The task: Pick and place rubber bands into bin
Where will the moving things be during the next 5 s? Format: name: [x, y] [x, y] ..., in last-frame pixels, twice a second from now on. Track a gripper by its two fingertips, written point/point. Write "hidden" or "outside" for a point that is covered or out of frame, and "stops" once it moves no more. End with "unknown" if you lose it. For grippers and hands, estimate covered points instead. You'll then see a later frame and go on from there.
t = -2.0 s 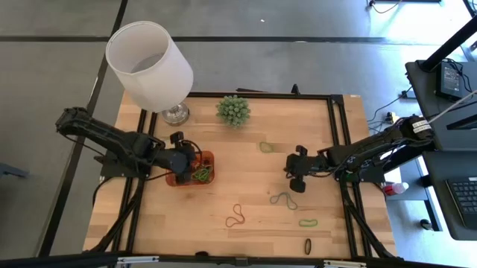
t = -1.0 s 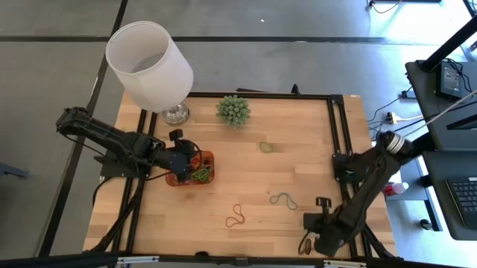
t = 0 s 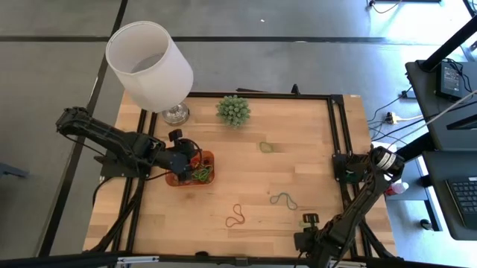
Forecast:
black rubber band: hidden hidden hidden hidden hidden hidden hidden hidden hidden [237, 175] [201, 171]
robot's left gripper: [197, 154]/[197, 154] [197, 154]/[197, 154] [197, 154]/[197, 154] [197, 154]/[197, 154] [197, 154]/[197, 154] [197, 154]/[197, 154] [197, 154]/[197, 154] [197, 154]/[197, 154] [197, 155]/[197, 156] [190, 157]/[190, 157] [187, 155]/[187, 155]
robot's right gripper: [306, 246]/[306, 241] [310, 246]/[309, 241] [307, 243]/[307, 242] [299, 227]/[299, 227] [302, 229]/[301, 227] [302, 231]/[301, 225] [302, 232]/[301, 228] [300, 226]/[300, 226] [285, 193]/[285, 193] [234, 164]/[234, 164] [201, 156]/[201, 156]

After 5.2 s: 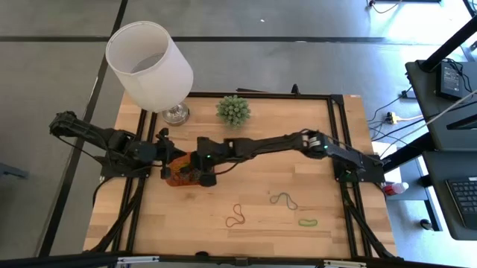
robot's left gripper: [187, 154]/[187, 154] [187, 154]/[187, 154] [187, 154]/[187, 154] [187, 154]/[187, 155] [187, 155]/[187, 155] [188, 156]/[188, 156] [208, 168]/[208, 168] [245, 186]/[243, 192] [248, 201]/[244, 208] [239, 208]/[238, 211] [231, 204]/[231, 204]
robot's right gripper: [191, 165]/[191, 165] [194, 171]/[194, 167] [199, 168]/[198, 163] [213, 169]/[213, 169] [239, 171]/[239, 171] [259, 173]/[259, 172] [281, 170]/[281, 169] [286, 170]/[286, 170] [291, 177]/[291, 177] stops

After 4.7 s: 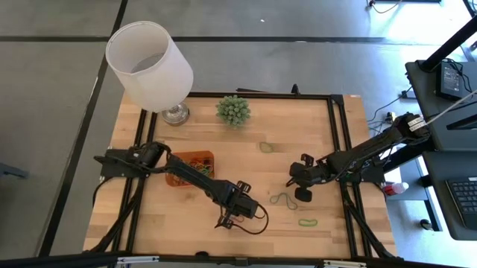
red rubber band: [236, 216] hidden hidden hidden hidden hidden hidden [189, 174] stops
robot's left gripper: [237, 209]/[237, 210] [227, 192]/[227, 192] [192, 161]/[192, 161] [185, 164]/[185, 164] [188, 166]/[189, 169] [188, 164]/[190, 170] [205, 166]/[205, 168] [232, 166]/[232, 166] stops
robot's right gripper: [292, 181]/[292, 181] [291, 178]/[291, 178] [290, 178]/[291, 178] [289, 178]/[289, 178] [289, 178]/[289, 178] [289, 179]/[289, 178] [289, 179]/[289, 178] [286, 178]/[286, 178] [299, 198]/[299, 198] [309, 217]/[309, 214] [303, 222]/[302, 219]

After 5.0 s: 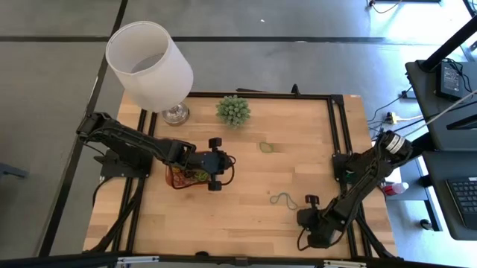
bright green rubber band: hidden hidden hidden hidden hidden hidden hidden hidden hidden [283, 179] [265, 175]
robot's left gripper: [233, 165]/[233, 165] [235, 165]/[235, 165] [235, 166]/[235, 166] [239, 171]/[239, 171] [246, 174]/[246, 174] [247, 174]/[247, 174] [247, 174]/[247, 175] [247, 174]/[247, 175] [252, 172]/[252, 172] [261, 168]/[261, 175] [265, 167]/[268, 180]
robot's right gripper: [303, 222]/[302, 219] [302, 222]/[302, 221] [302, 221]/[302, 221] [301, 222]/[301, 221] [301, 223]/[301, 222] [302, 221]/[302, 221] [301, 221]/[301, 217] [301, 221]/[301, 215] [296, 211]/[296, 211] [283, 176]/[283, 176] [264, 172]/[264, 172]

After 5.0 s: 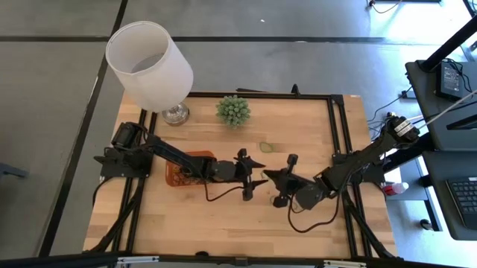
bright green rubber band: [265, 175] [264, 174] [257, 170] hidden hidden hidden hidden [201, 174] stops
robot's left gripper: [265, 167]/[268, 180] [267, 172]/[267, 173] [261, 173]/[261, 173] [221, 159]/[221, 159] [202, 160]/[202, 160] [200, 166]/[201, 168] [200, 157]/[203, 164] [221, 151]/[221, 153] [242, 170]/[242, 170] [227, 165]/[227, 165] [208, 152]/[208, 152]
robot's right gripper: [264, 172]/[264, 172] [263, 173]/[263, 173] [262, 177]/[265, 169] [277, 174]/[281, 166] [276, 174]/[280, 166] [276, 174]/[280, 166] [276, 174]/[280, 166] [276, 174]/[280, 166] [274, 177]/[278, 170] [274, 178]/[278, 170] [282, 193]/[284, 185]

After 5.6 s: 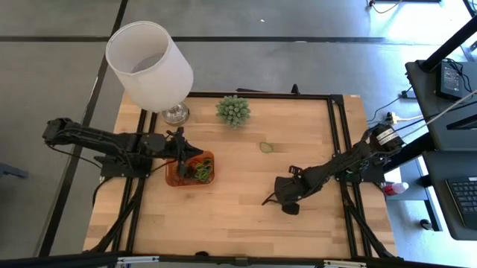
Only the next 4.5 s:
grey rubber band: hidden hidden [241, 165] [237, 161] [234, 158] [234, 157] [226, 155] [214, 160] [202, 166] [193, 170]
robot's left gripper: [204, 152]/[204, 152] [205, 150]/[205, 152] [213, 141]/[214, 152] [227, 144]/[228, 156] [233, 148]/[234, 160] [233, 153]/[233, 156] [227, 154]/[227, 154] [191, 167]/[191, 167] [174, 174]/[174, 174] [178, 173]/[180, 177]
robot's right gripper: [286, 195]/[287, 191] [264, 174]/[264, 174] [237, 154]/[237, 154] [234, 152]/[234, 152] [232, 152]/[232, 152] [232, 152]/[232, 152] [237, 159]/[238, 150] [258, 173]/[260, 164] [263, 178]/[265, 170] [263, 178]/[265, 170]

